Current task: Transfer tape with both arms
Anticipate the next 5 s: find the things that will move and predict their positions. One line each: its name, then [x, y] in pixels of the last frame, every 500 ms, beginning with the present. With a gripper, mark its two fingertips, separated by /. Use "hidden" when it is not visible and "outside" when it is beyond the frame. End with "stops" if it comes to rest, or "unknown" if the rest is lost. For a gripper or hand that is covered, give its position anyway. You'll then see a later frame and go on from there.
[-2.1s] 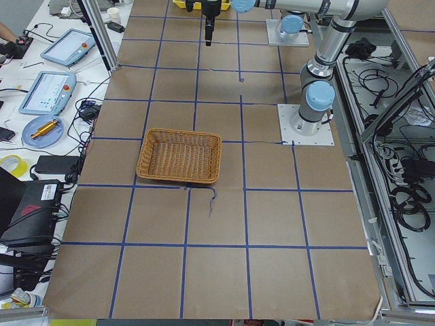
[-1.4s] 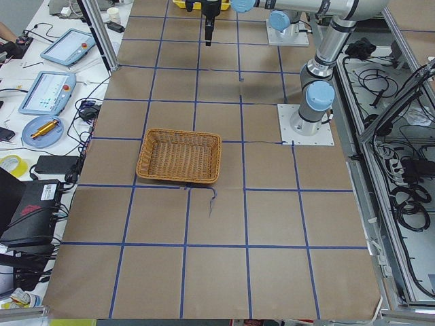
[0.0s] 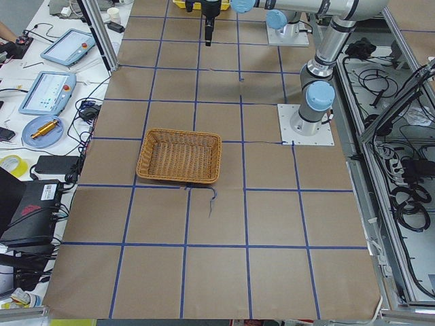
yellow tape roll: hidden hidden hidden hidden [182, 65] [182, 65] [183, 67] [183, 69] [182, 69] [181, 68] [181, 81]
right gripper: [208, 46]/[208, 43] [208, 47]/[208, 44] [207, 47]/[208, 45] [203, 59]/[204, 56] [199, 71]/[200, 68] [195, 77]/[196, 74] [193, 77]/[194, 73] [190, 77]/[191, 72] [188, 76]/[189, 72] [185, 75]/[186, 71] [183, 88]/[184, 84]

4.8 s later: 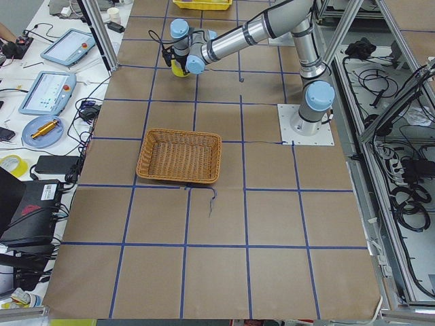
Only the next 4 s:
yellow tape roll: [180, 68] [183, 95] [185, 122] [186, 146] [181, 155] stops
right gripper: [184, 75]/[185, 71] [182, 103]/[184, 99] [180, 131]/[183, 126] [177, 156]/[181, 150] [170, 161]/[175, 156] [176, 120]/[179, 117] [188, 80]/[188, 77] [195, 63]/[195, 60] [202, 47]/[202, 44]

